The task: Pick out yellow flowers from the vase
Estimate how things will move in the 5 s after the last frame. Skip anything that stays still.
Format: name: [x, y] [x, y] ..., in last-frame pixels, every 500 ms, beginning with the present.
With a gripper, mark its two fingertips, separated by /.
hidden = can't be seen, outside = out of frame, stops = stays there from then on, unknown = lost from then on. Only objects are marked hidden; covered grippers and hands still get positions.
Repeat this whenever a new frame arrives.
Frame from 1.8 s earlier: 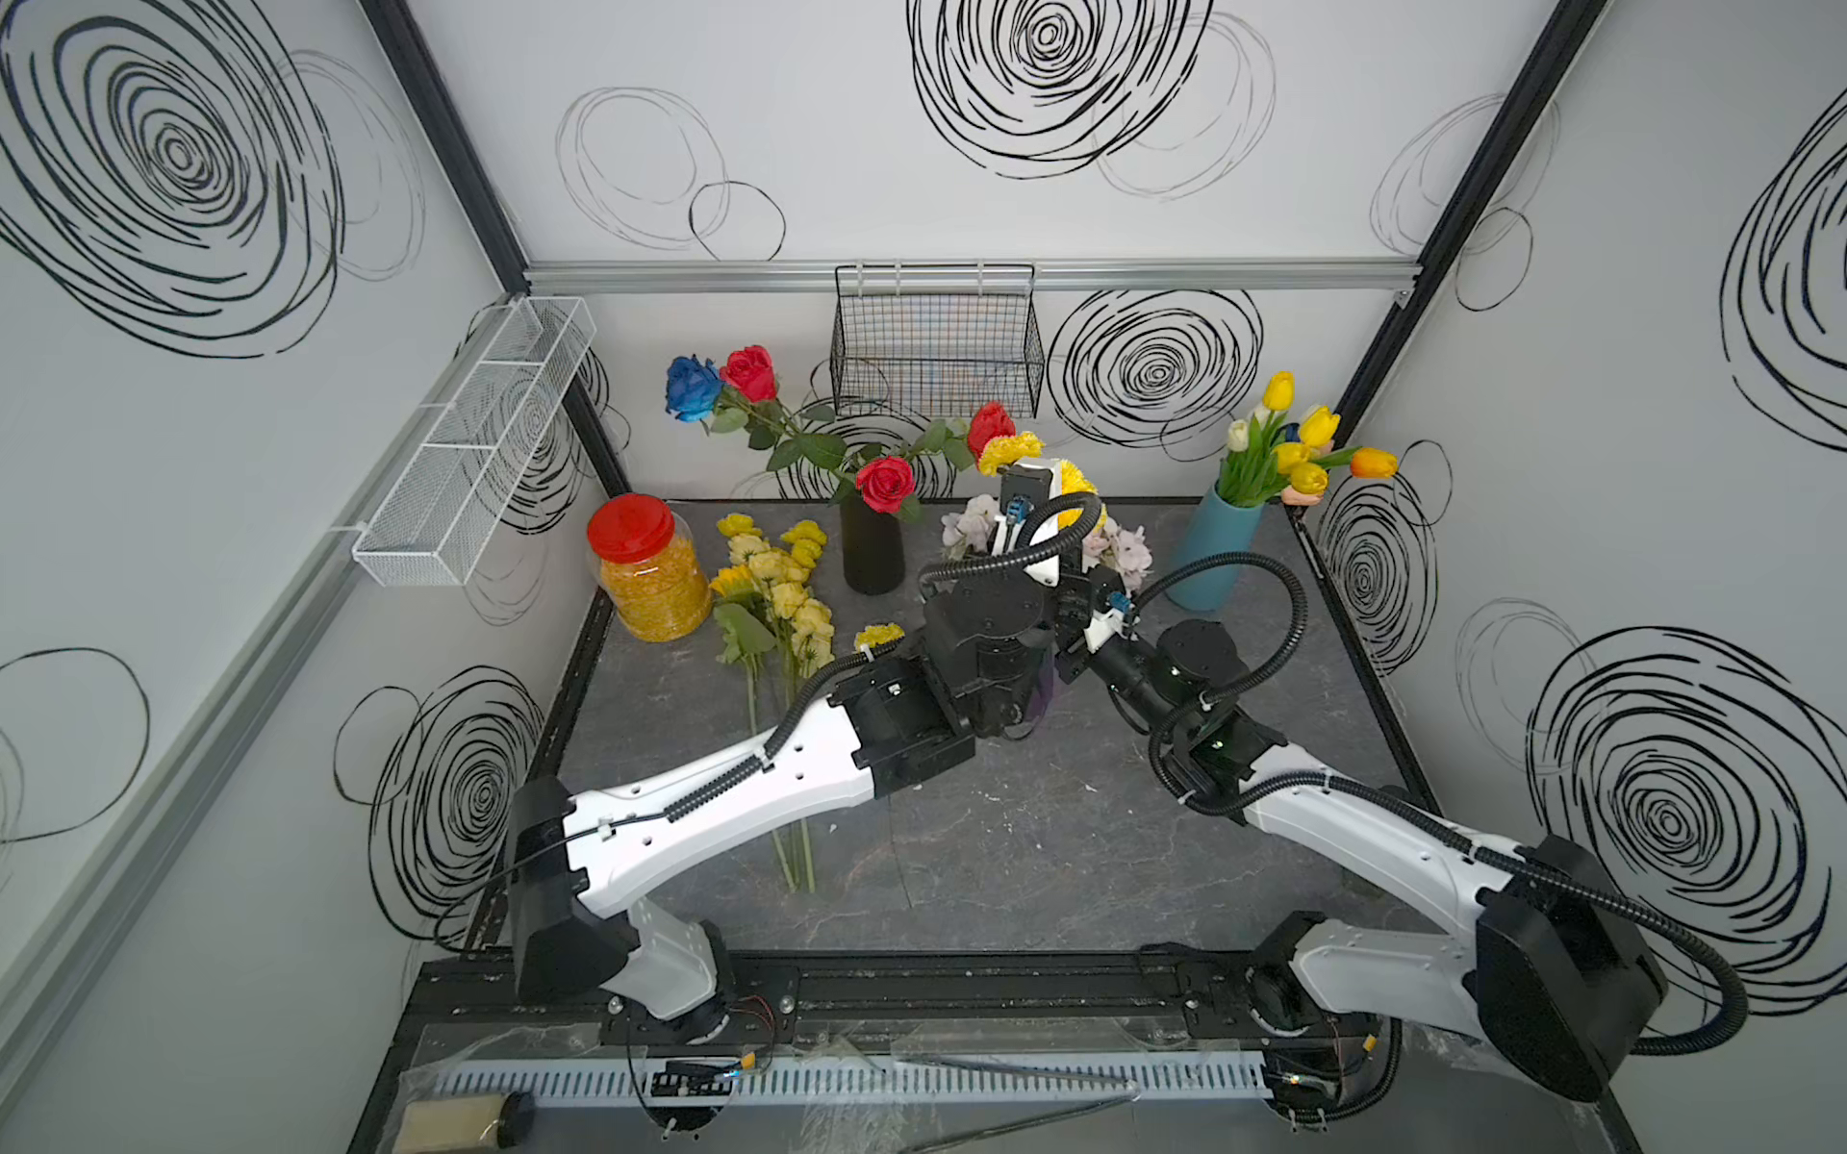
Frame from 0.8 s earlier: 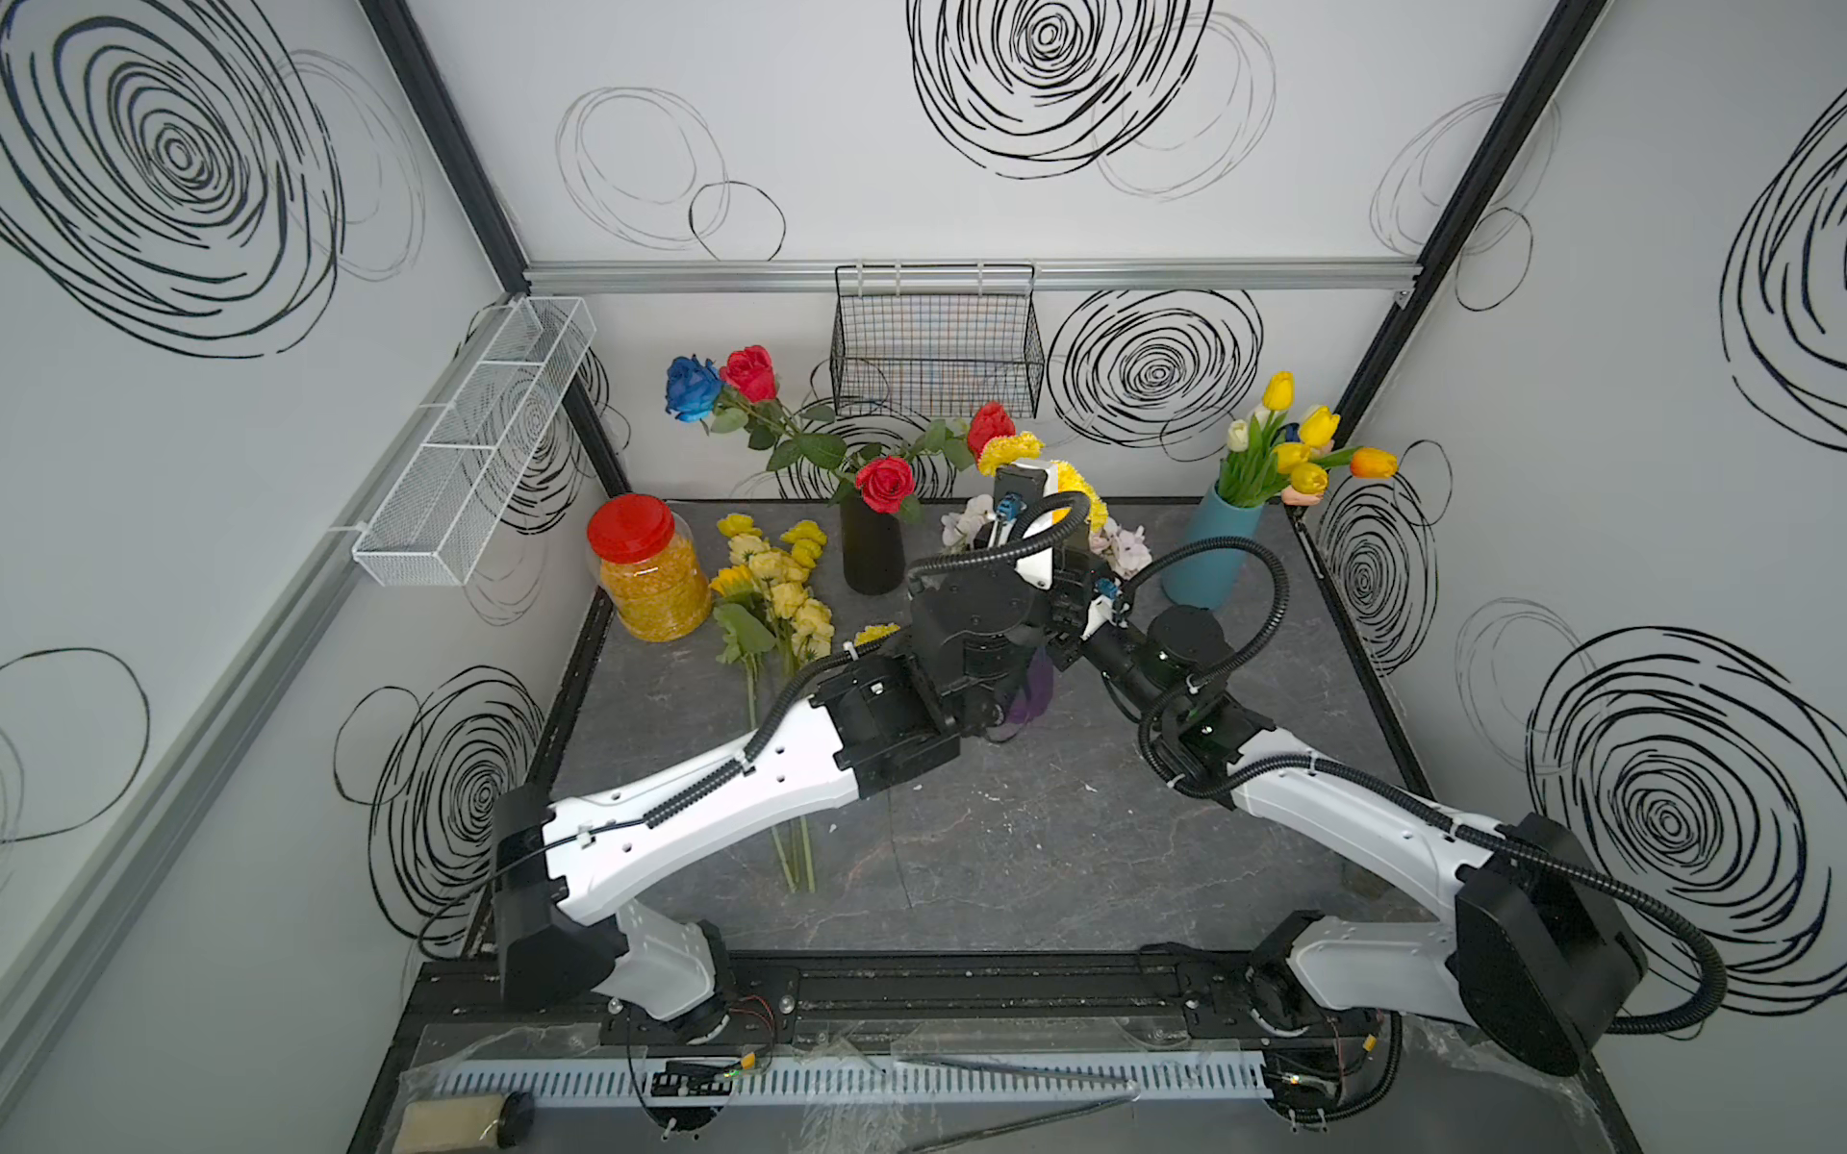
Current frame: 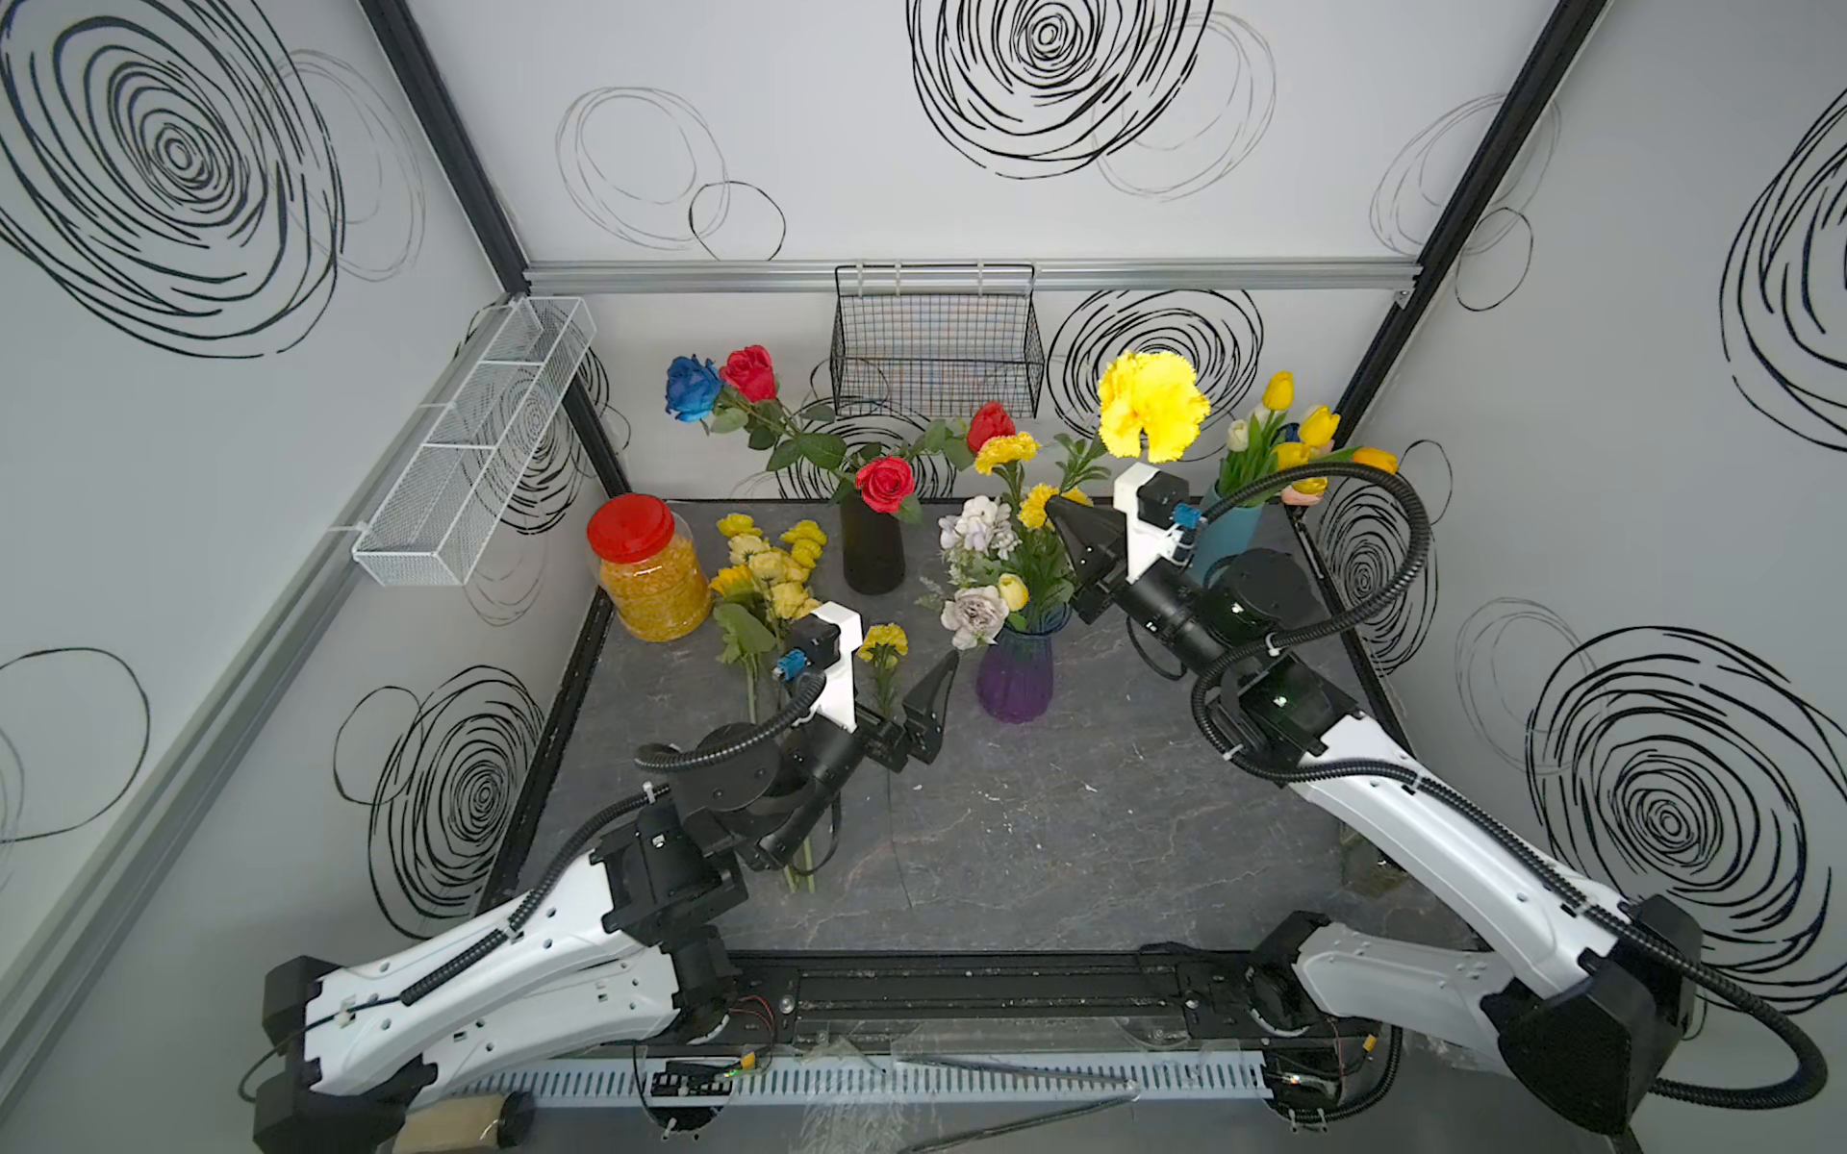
yellow carnation: [1094, 490] [1108, 514] [1053, 617] [1038, 638] [999, 624] [915, 645] [848, 697] [838, 721] [847, 739] stops
left gripper: [958, 652]/[944, 707] [975, 695]/[961, 741] [1007, 736]/[990, 767] [1010, 737]/[997, 752] [977, 717]/[971, 726] [910, 738]/[911, 746] [849, 781]/[858, 787] [845, 782]/[856, 788] [841, 773]/[868, 784] [933, 686]/[966, 699] [1020, 604]/[1056, 618]
right gripper: [1048, 505]/[1053, 499] [1042, 568]/[1048, 560] [1001, 690]/[1007, 681] [983, 716]/[988, 708] [997, 721]/[1018, 691] [1043, 706]/[1083, 658] [1088, 686]/[1134, 640] [1095, 690]/[1141, 648] [1100, 692]/[1146, 652] [1122, 687]/[1172, 652] [1148, 685]/[1201, 657]

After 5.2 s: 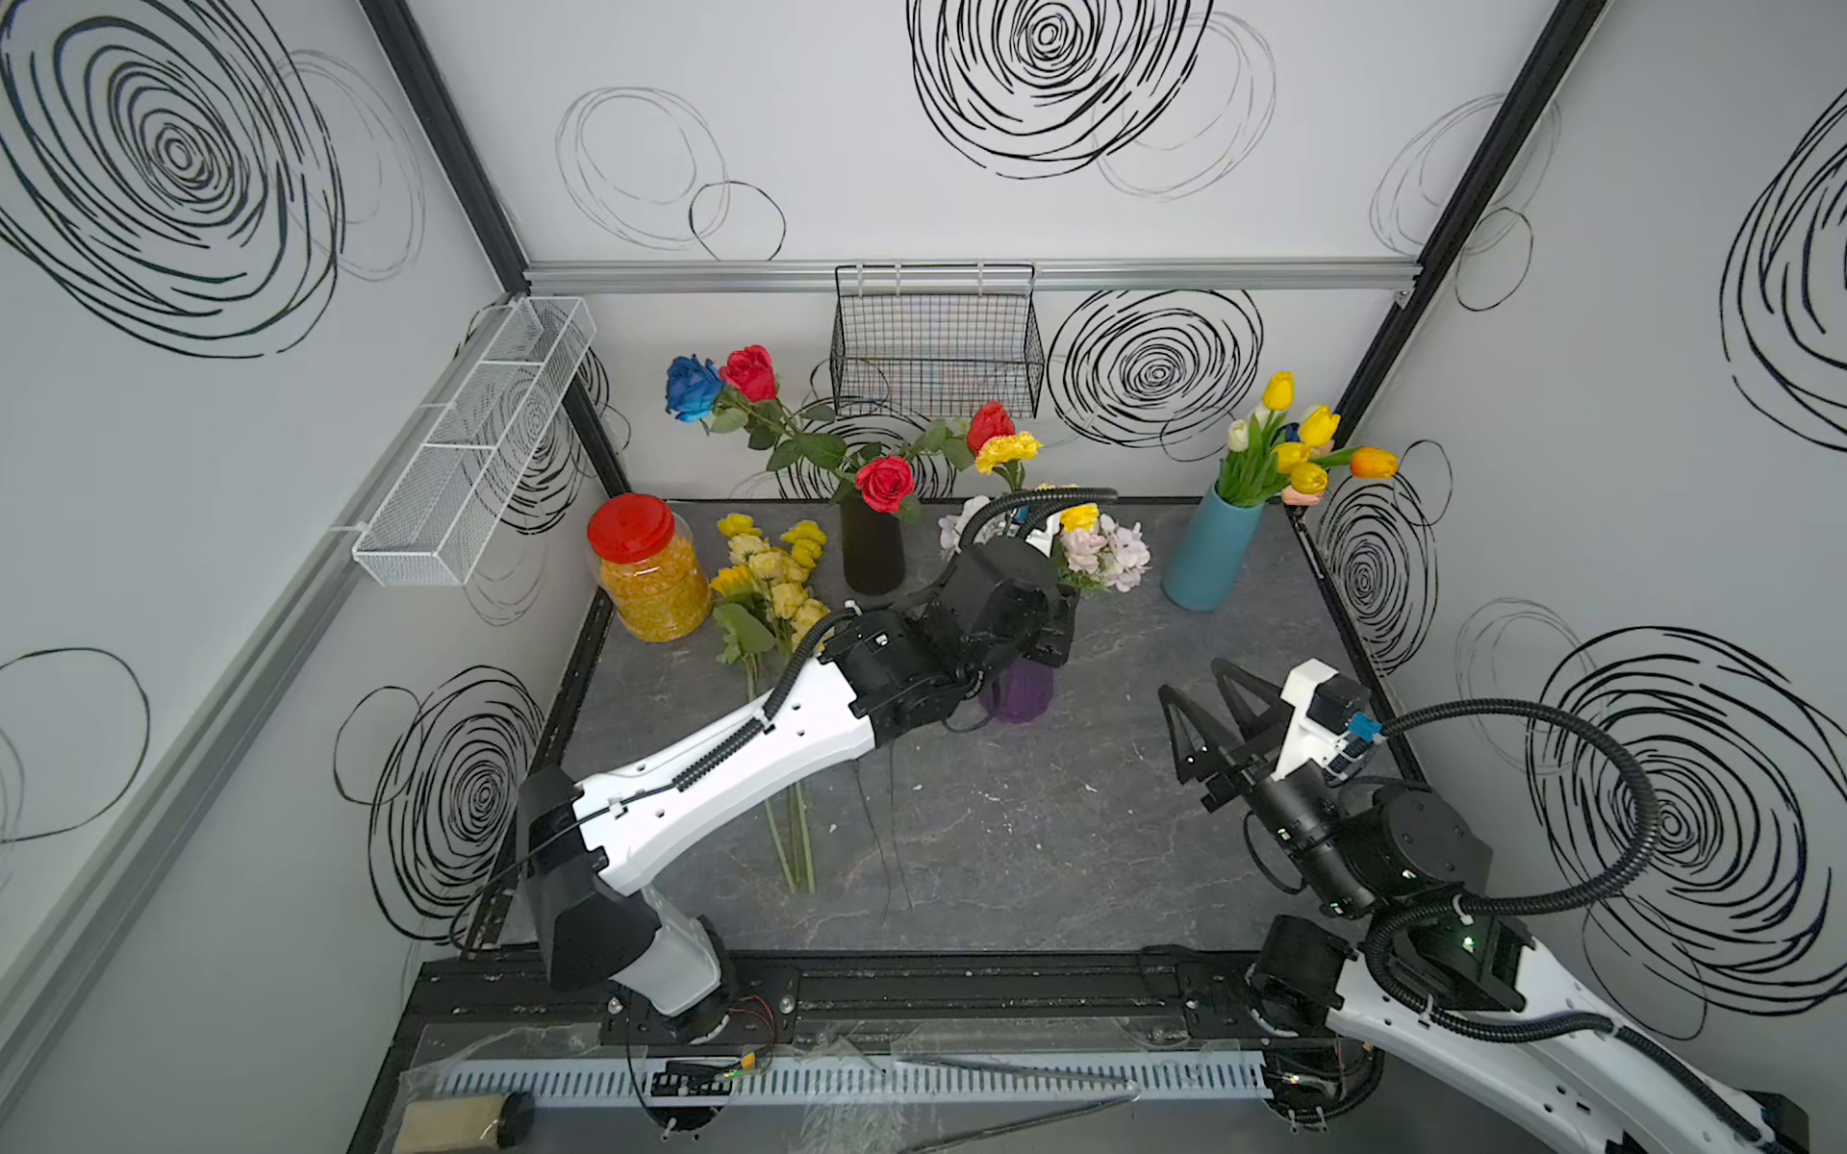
yellow carnation: [1033, 577] [1033, 577] [1035, 572] [1036, 571] [1032, 553] [1037, 542] [1048, 537] [1050, 534] [1058, 531] [1071, 502] [1118, 452]
left gripper: [1039, 574]/[1079, 591] [1039, 552]/[1079, 567] [1044, 541]/[1075, 553] [1049, 542]/[1064, 549] [1042, 530]/[1054, 536] [1046, 523]/[1057, 529] [1056, 519]/[1068, 525] [1061, 514]/[1073, 520] [1067, 514]/[1079, 519] [1033, 563]/[1068, 586] [994, 647]/[1016, 677]
right gripper: [1160, 687]/[1215, 661] [1165, 689]/[1220, 661] [1161, 692]/[1216, 665] [1158, 692]/[1213, 666] [1123, 682]/[1179, 654] [1082, 656]/[1131, 627] [1042, 623]/[1079, 594] [1034, 587]/[1066, 569] [1038, 575]/[1052, 565] [1045, 560]/[1053, 554] [1063, 523]/[1070, 515]

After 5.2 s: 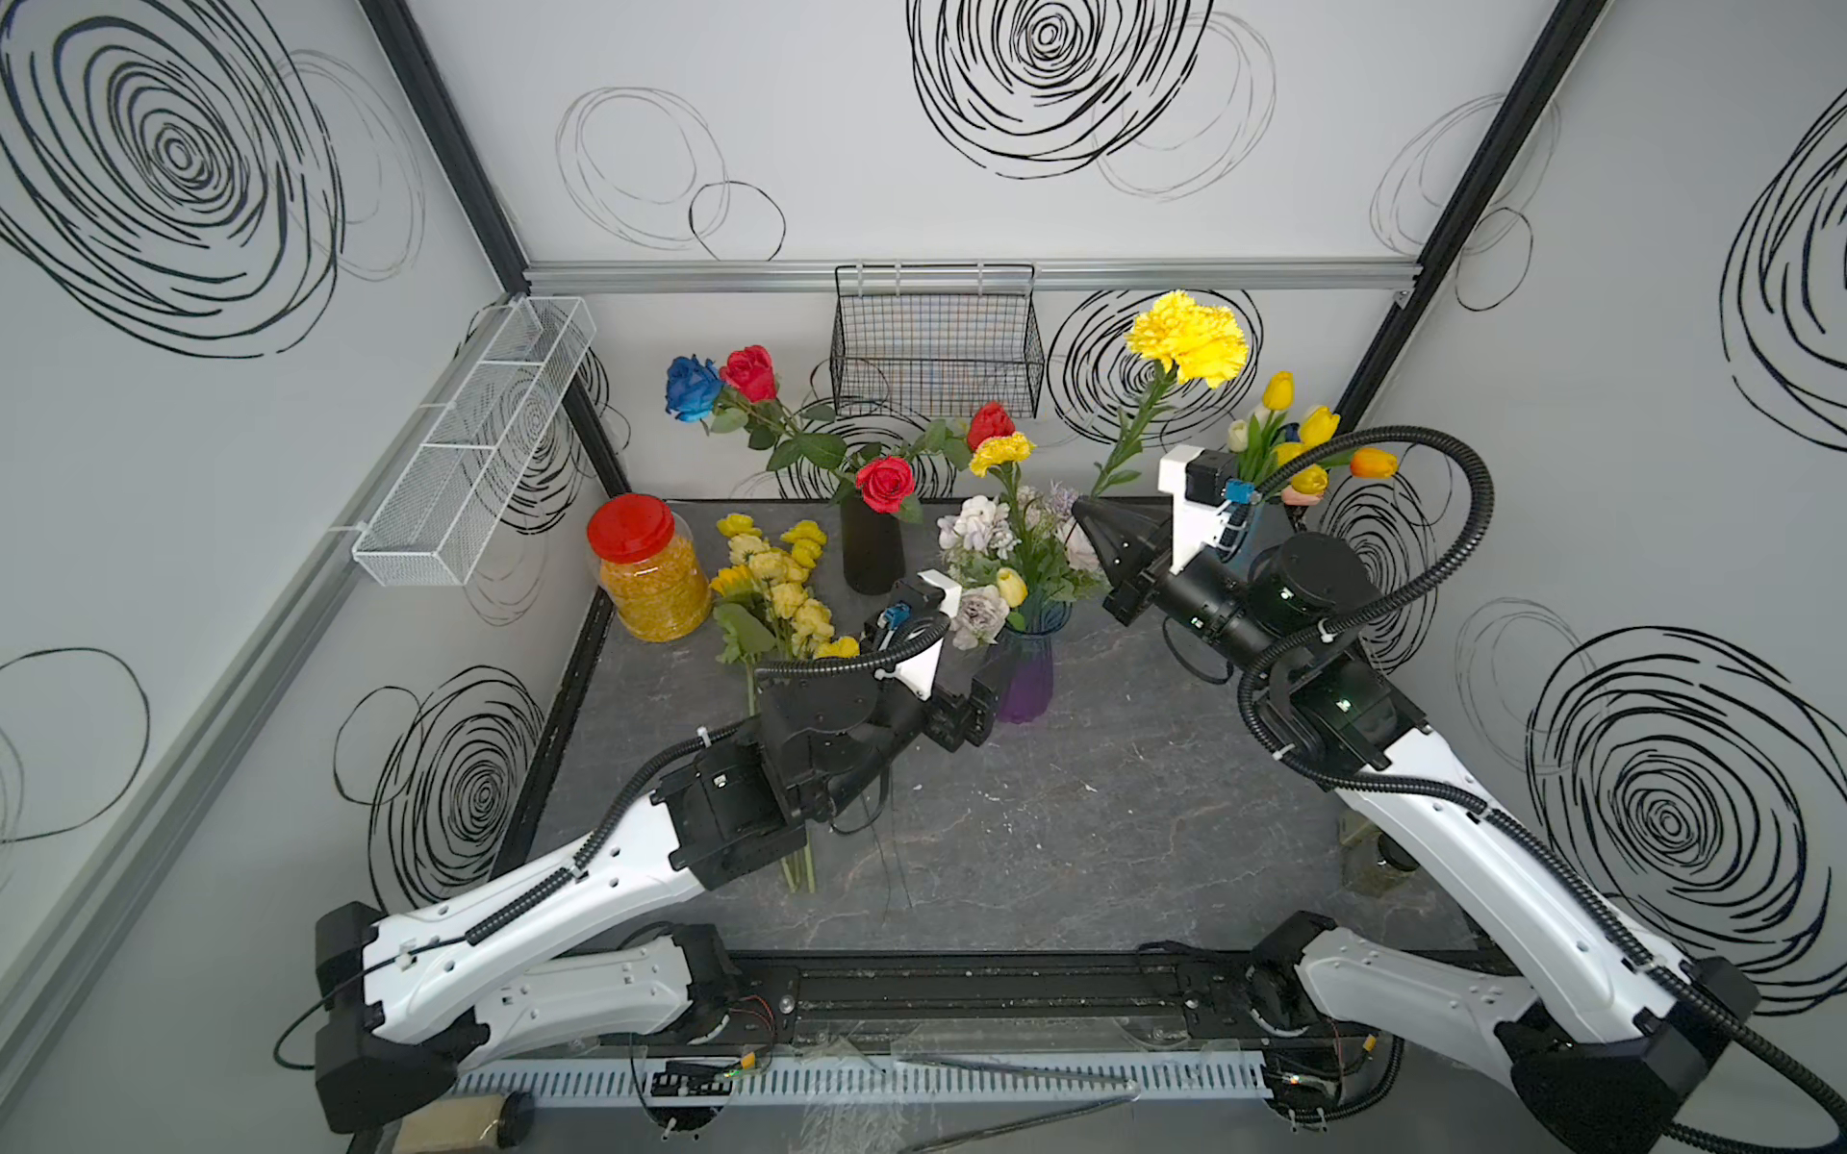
yellow carnation: [1137, 433] [1131, 499] [1091, 568] [1068, 572] [1015, 585] [862, 638] [830, 691] [854, 709] [866, 727] stops
left gripper: [978, 681]/[996, 713] [1027, 692]/[1016, 733] [1036, 681]/[1016, 727] [1023, 689]/[1011, 714] [983, 705]/[981, 713] [862, 751]/[873, 754] [850, 779]/[862, 783] [863, 776]/[878, 784] [863, 770]/[886, 782] [860, 713]/[892, 721] [869, 724]/[909, 733]
right gripper: [1071, 508]/[1076, 499] [1048, 594]/[1053, 586] [1030, 655]/[1036, 646] [1038, 673]/[1057, 645] [1054, 685]/[1085, 643] [1090, 677]/[1128, 640] [1089, 672]/[1126, 640] [1094, 671]/[1130, 640] [1100, 669]/[1140, 640] [1091, 615]/[1131, 594] [1050, 551]/[1079, 531]

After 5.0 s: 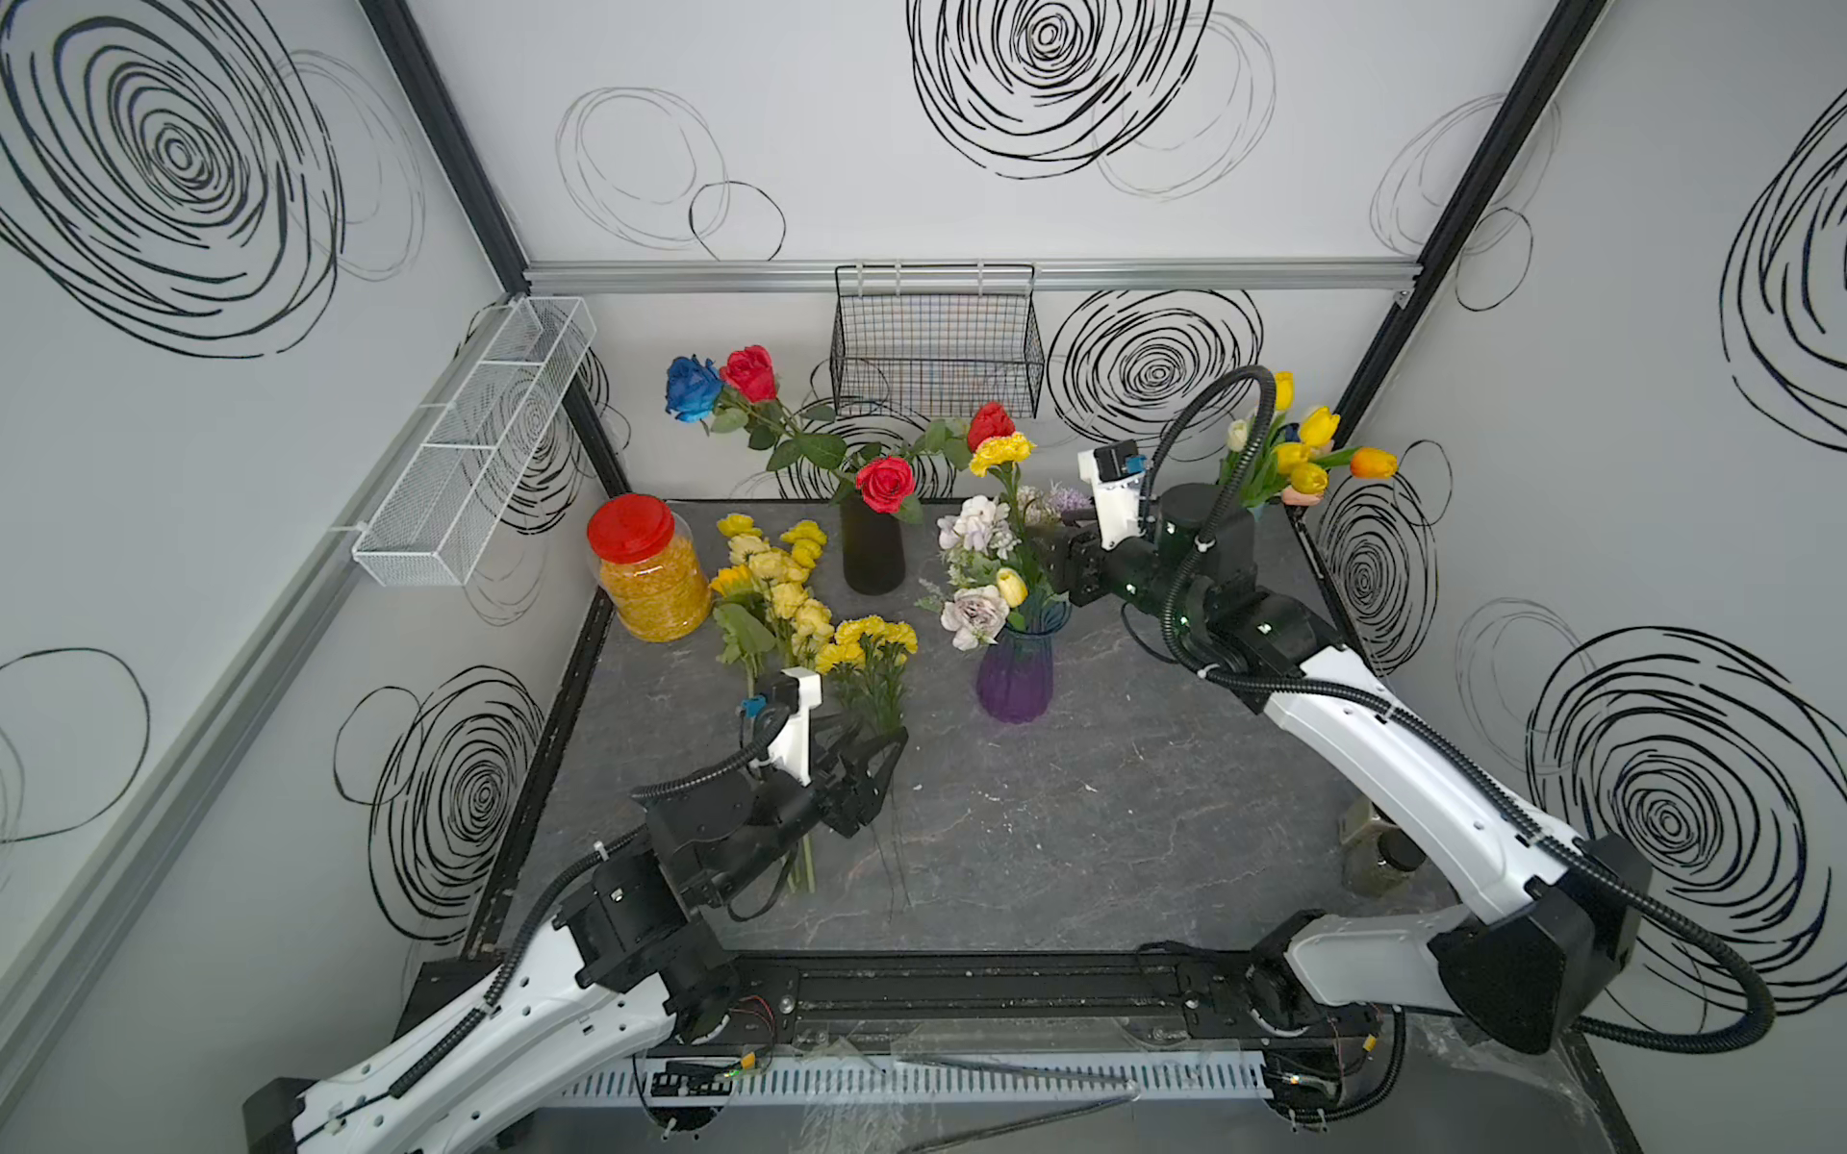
yellow carnation: [1016, 539] [1016, 539] [1016, 539] [1016, 539] [1018, 538] [1022, 537] [1023, 524] [1050, 467] [1136, 434] [1079, 534] [1041, 593]
left gripper: [869, 724]/[909, 733] [855, 729]/[900, 740] [835, 725]/[882, 742] [825, 727]/[874, 744] [823, 726]/[873, 743] [820, 724]/[872, 741] [820, 724]/[872, 741] [820, 724]/[874, 741] [843, 704]/[898, 727] [886, 710]/[941, 727] [930, 717]/[975, 734]
right gripper: [1050, 551]/[1079, 531] [1042, 563]/[1070, 542] [1040, 608]/[1066, 584] [1023, 616]/[1048, 591] [1020, 612]/[1038, 594] [1022, 612]/[1030, 603] [1026, 607]/[1035, 598] [1053, 574]/[1062, 565] [1102, 520]/[1111, 514] [1053, 621]/[1059, 615] [1018, 680]/[1024, 674]

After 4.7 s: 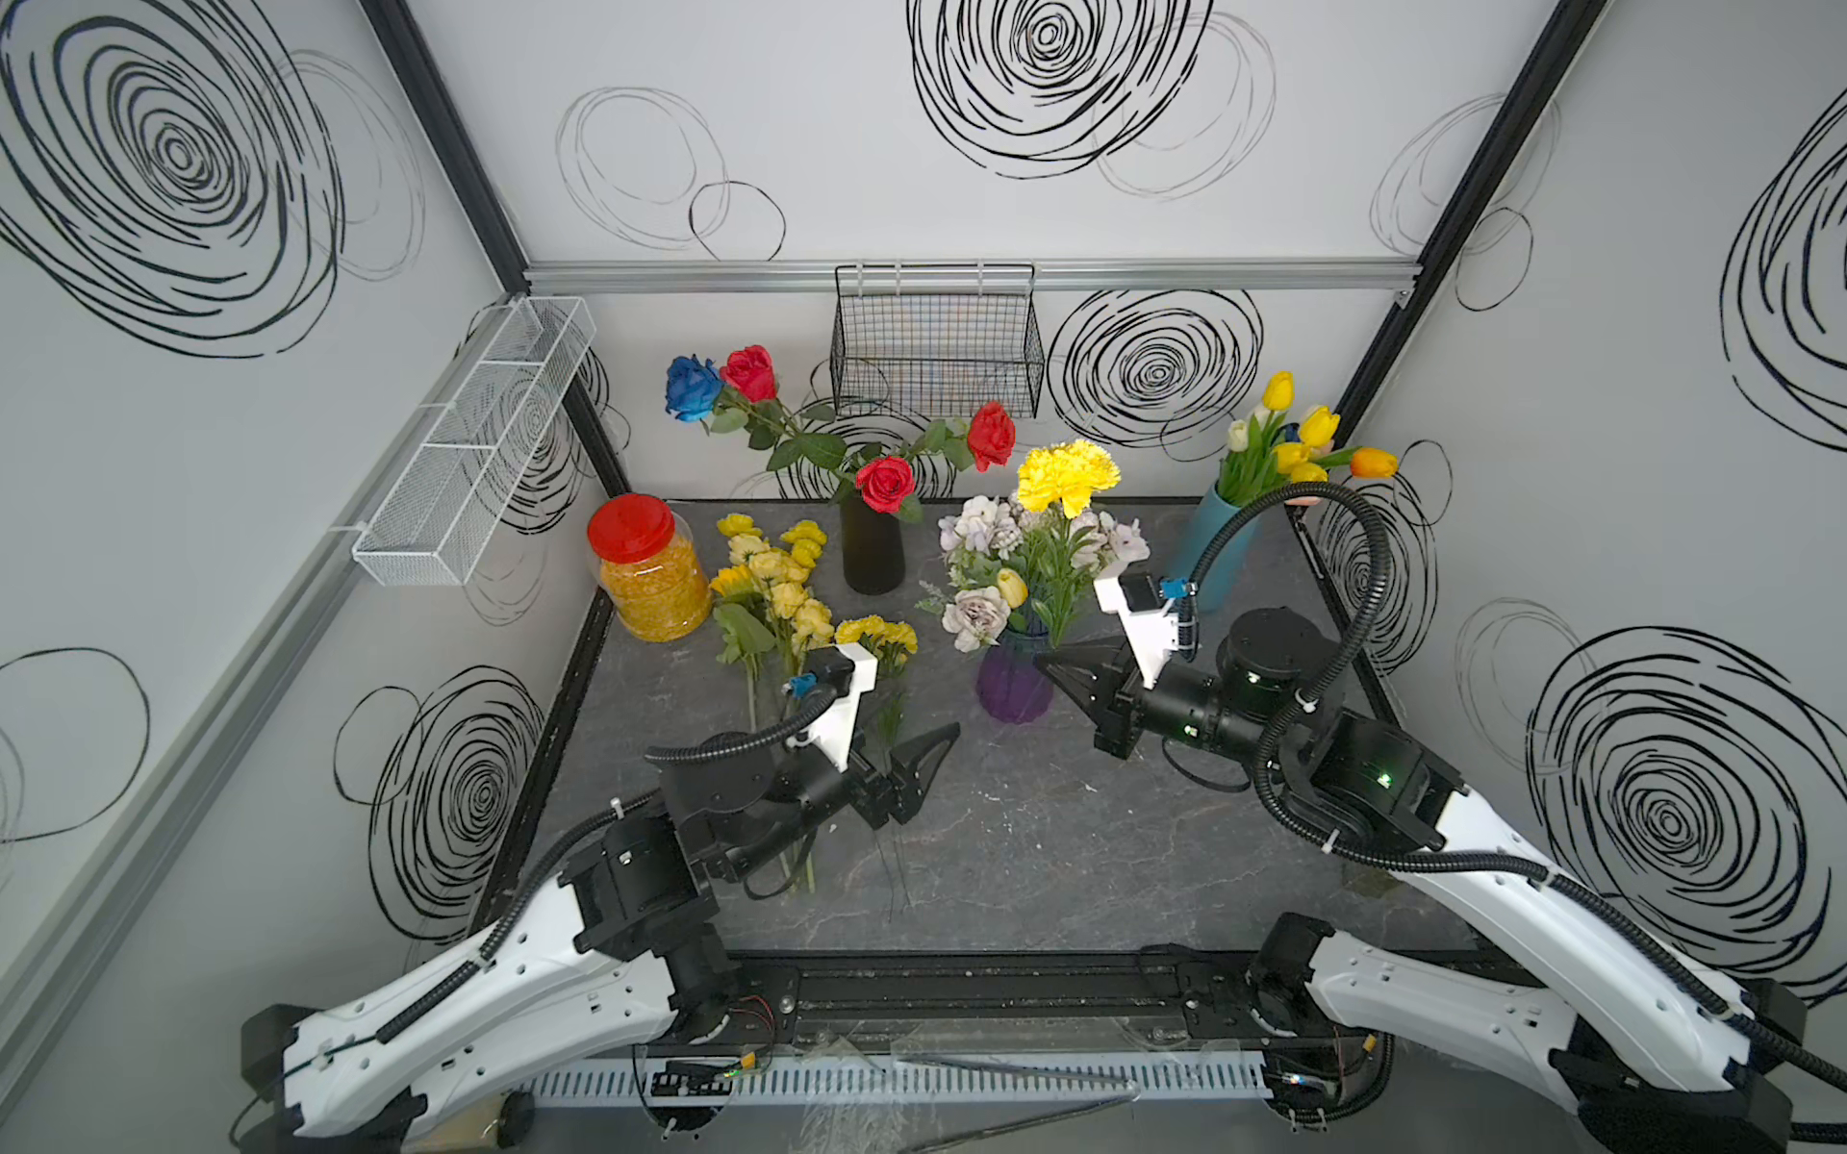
yellow carnation: [1056, 574] [1031, 606] [1007, 632] [973, 633] [866, 656] [818, 703] [841, 713] stops
left gripper: [903, 713]/[958, 727] [948, 721]/[985, 738] [986, 728]/[1006, 746] [978, 733]/[985, 741] [890, 745]/[900, 750] [840, 769]/[851, 771] [852, 759]/[868, 763] [855, 748]/[882, 756] [849, 730]/[886, 741] [822, 718]/[860, 713] [817, 721]/[854, 715]
right gripper: [1033, 661]/[1039, 655] [1008, 693]/[1013, 687] [987, 721]/[993, 711] [996, 726]/[1009, 701] [1036, 699]/[1070, 669] [1064, 677]/[1103, 653] [1082, 680]/[1124, 658] [1083, 692]/[1124, 681] [1062, 727]/[1097, 739] [1036, 695]/[1068, 713] [1007, 664]/[1045, 678]

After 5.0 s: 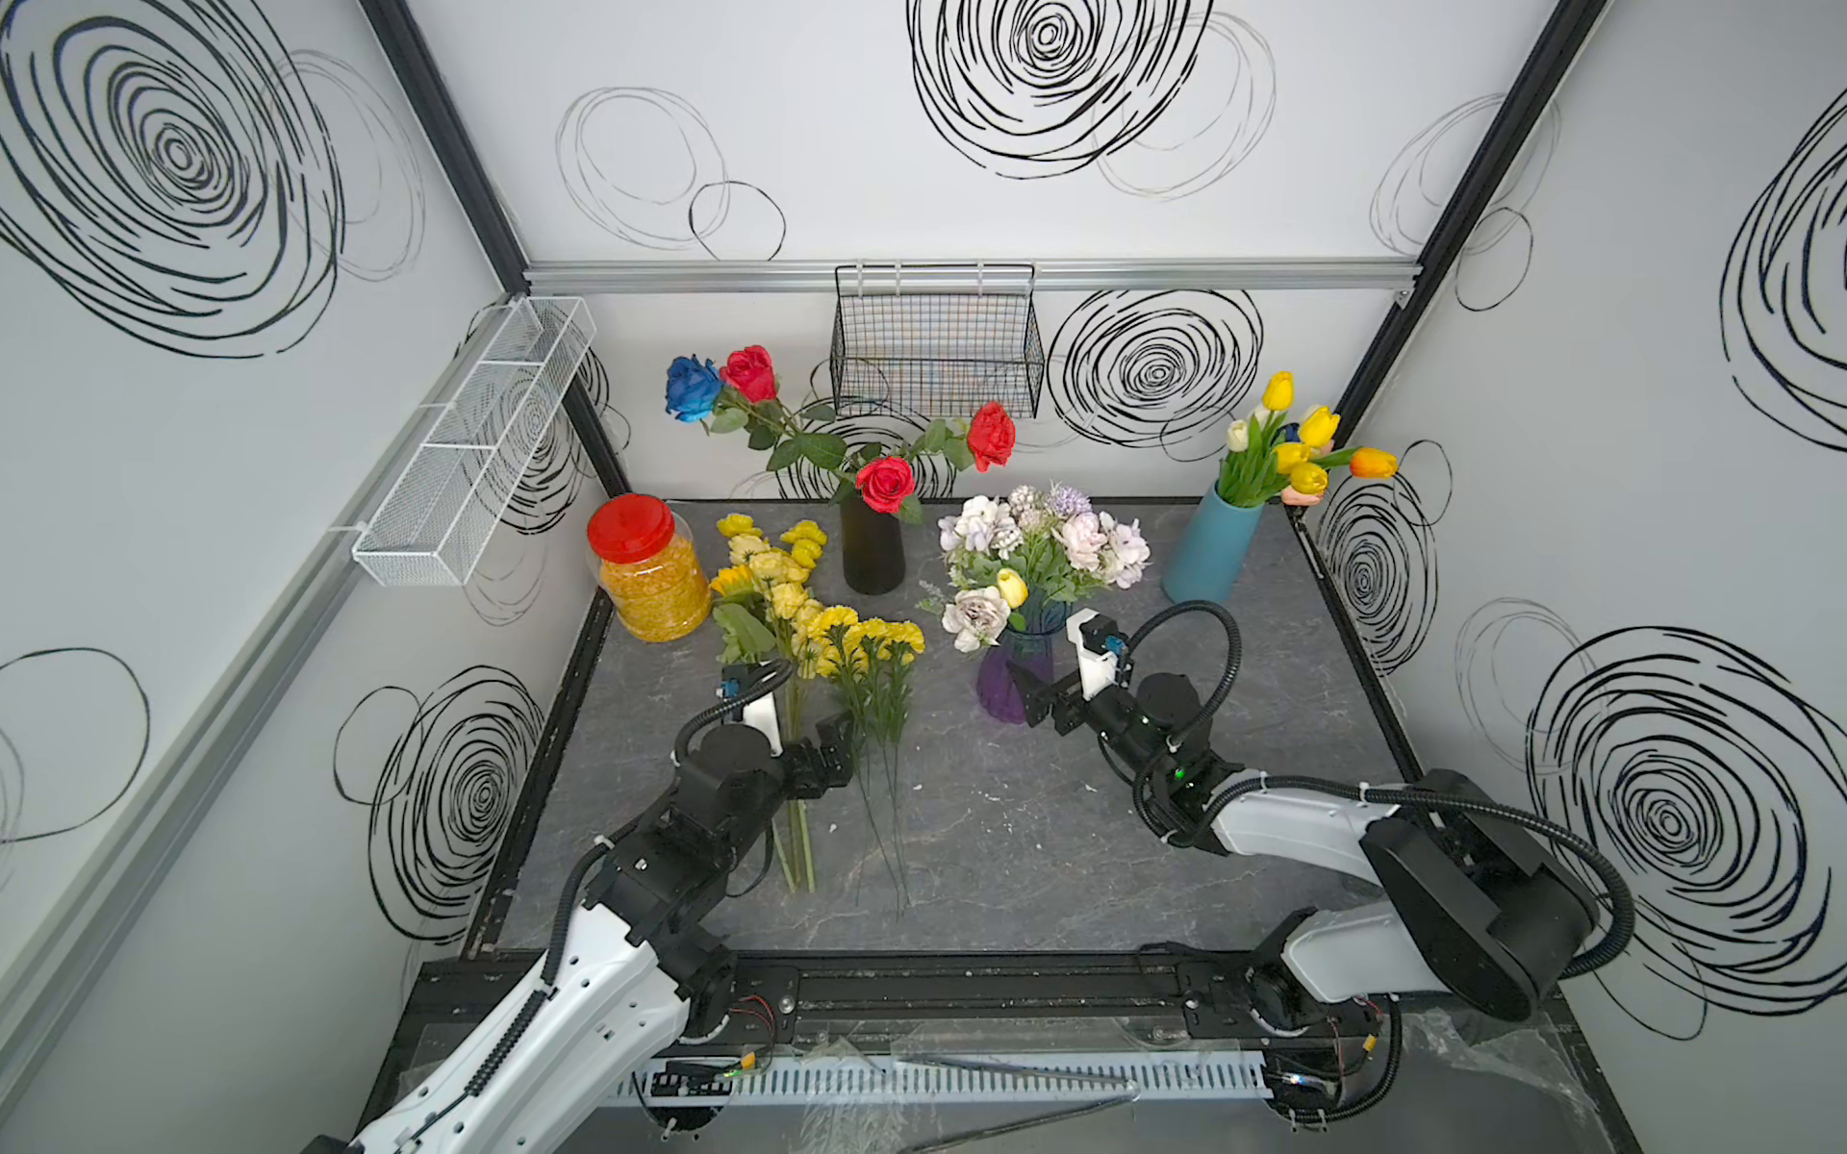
purple glass vase: [1016, 661] [1016, 658] [1013, 632] [989, 598] stops
right gripper: [1007, 664]/[1045, 678] [996, 640]/[1039, 640] [990, 603]/[1033, 603] [968, 572]/[1012, 572] [955, 565]/[1004, 563] [1036, 593]/[1084, 597] [1128, 595]/[1174, 604] [1198, 561]/[1244, 569] [1203, 534]/[1250, 542] [1195, 514]/[1244, 525] [1189, 505]/[1241, 516]

